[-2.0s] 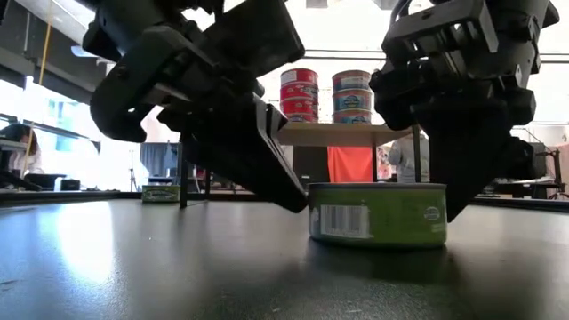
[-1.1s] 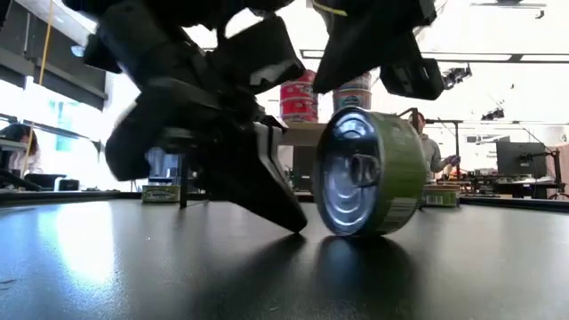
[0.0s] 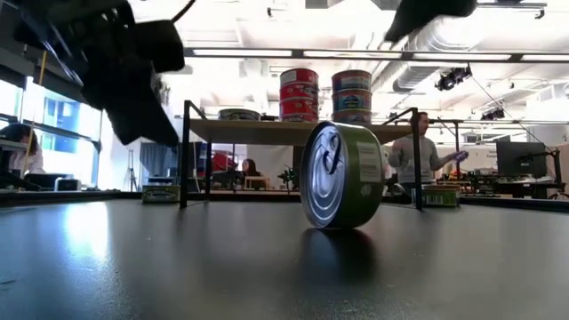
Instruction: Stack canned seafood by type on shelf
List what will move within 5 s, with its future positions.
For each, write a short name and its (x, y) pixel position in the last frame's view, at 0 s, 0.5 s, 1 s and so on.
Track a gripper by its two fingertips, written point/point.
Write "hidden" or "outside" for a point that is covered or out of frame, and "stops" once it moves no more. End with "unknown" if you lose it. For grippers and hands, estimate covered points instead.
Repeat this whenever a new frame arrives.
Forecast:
green seafood can: (342, 175) (336, 175) (336, 175) (288, 108) (241, 42) (243, 61) (242, 92) (244, 96) (240, 100) (236, 102) (234, 102)
left gripper: (171, 147)/(178, 141) (227, 73)/(234, 68) (229, 54)/(235, 48) outside outside outside outside outside outside outside outside
right gripper: (363, 0)/(387, 41) (331, 92)/(379, 126) (304, 142)/(370, 156) (271, 81)/(317, 97) (238, 20)/(264, 37) (244, 48)/(260, 62) (240, 76)/(254, 93) (246, 82)/(258, 100) (247, 89)/(259, 107) (246, 90)/(258, 108) (239, 83)/(253, 102)

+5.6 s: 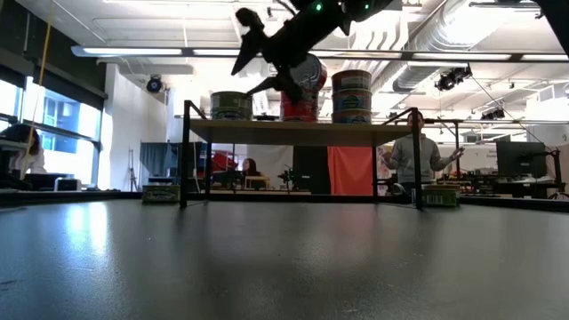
red seafood can: (307, 73) (307, 73) (307, 73) (307, 73) (307, 73) (307, 73) (306, 73) (307, 66) (308, 55) (305, 52) (303, 50)
right gripper: (232, 75)/(246, 93) (277, 25)/(292, 43) (313, 26)/(326, 34) (320, 32)/(333, 43) (313, 39)/(328, 52) (305, 57)/(323, 67) (304, 66)/(323, 71) (307, 58)/(322, 62) (310, 43)/(325, 51) (310, 39)/(323, 49) (310, 34)/(322, 48)

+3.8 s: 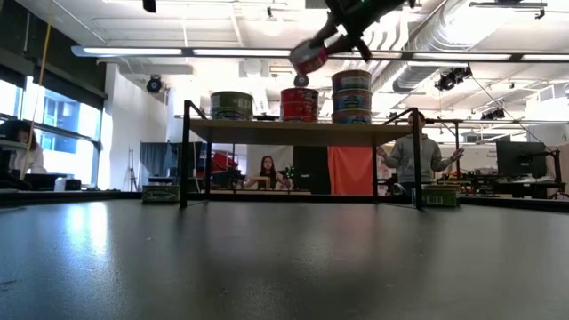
red seafood can: (309, 56) (306, 53) (304, 51) (301, 48) (305, 65) (306, 74) (303, 77) (298, 78) stops
right gripper: (310, 45)/(325, 52) (310, 41)/(324, 50) (310, 36)/(322, 49) (309, 31)/(321, 47) (312, 49)/(323, 63) (311, 59)/(322, 73) (308, 63)/(318, 79) (304, 67)/(313, 85) (301, 68)/(311, 89) stops

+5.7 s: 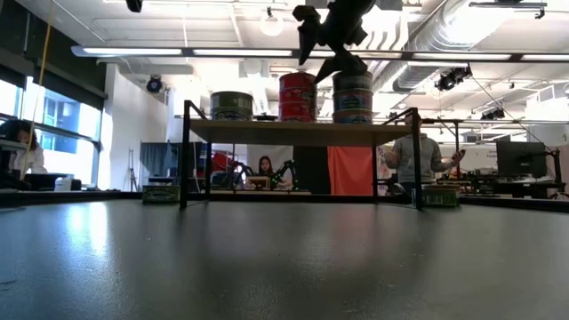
green seafood can: (231, 101) (231, 101) (231, 101) (231, 101) (231, 101) (230, 101) (219, 103) (210, 104) stops
green seafood can: (436, 196) (436, 196) (436, 196) (436, 196) (436, 196) (436, 196) (436, 196) (436, 196) (436, 196) (438, 196) (448, 197)
red seafood can: (298, 82) (298, 82) (298, 82) (298, 82) (298, 82) (297, 82) (287, 82) (278, 83) stops
wooden shelf with black frame: (301, 147) (301, 147) (301, 147) (301, 147) (301, 147) (300, 147) (287, 147) (276, 148) stops
right gripper: (300, 65)/(315, 84) (334, 76)/(349, 90) (369, 88)/(383, 97) (397, 102)/(408, 107) (421, 119)/(427, 119) (413, 130)/(417, 130) (421, 131)/(426, 131) (430, 141)/(434, 141) (429, 171)/(434, 171) (438, 187)/(443, 187) (451, 188)/(455, 188)

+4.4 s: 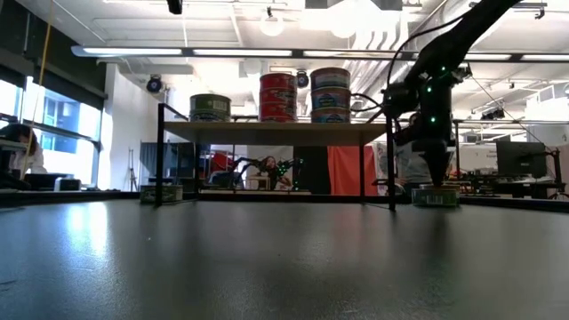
green seafood can: (436, 196) (446, 197) (456, 198) (482, 199) (482, 199) (482, 200) (483, 200) (480, 202) (456, 204) (396, 206) (325, 206)
left gripper: outside outside outside outside outside outside outside outside outside (163, 64)/(171, 59) (158, 112)/(166, 108)
right gripper: (436, 187)/(440, 187) (448, 188)/(453, 188) (461, 189)/(465, 189) (483, 189)/(487, 189) (474, 189)/(478, 189) (476, 190)/(482, 190) (479, 190)/(486, 190) (480, 190)/(489, 190) (456, 189)/(465, 189) (403, 191)/(413, 191) (365, 199)/(373, 201)

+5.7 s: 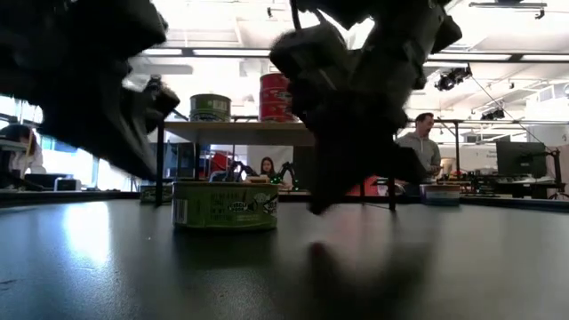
green seafood can: (225, 205) (230, 205) (225, 183) (214, 159) (218, 156) (236, 172) (237, 172) (238, 172) (239, 172) (222, 140) (198, 96)
left gripper: (151, 180)/(159, 175) (165, 223)/(176, 214) (169, 228)/(180, 219) (175, 229)/(185, 221) (189, 228)/(199, 221) (167, 194)/(177, 189) (116, 137)/(124, 132) (125, 114)/(133, 108) (135, 84)/(143, 77) outside outside
right gripper: (311, 211)/(318, 214) (289, 206)/(297, 210) (275, 166)/(283, 171) (248, 117)/(255, 123) (231, 99)/(238, 105) (263, 79)/(270, 84) (292, 37)/(307, 48) (258, 67)/(292, 96) (226, 102)/(281, 139) (206, 102)/(263, 117) (189, 76)/(238, 76)

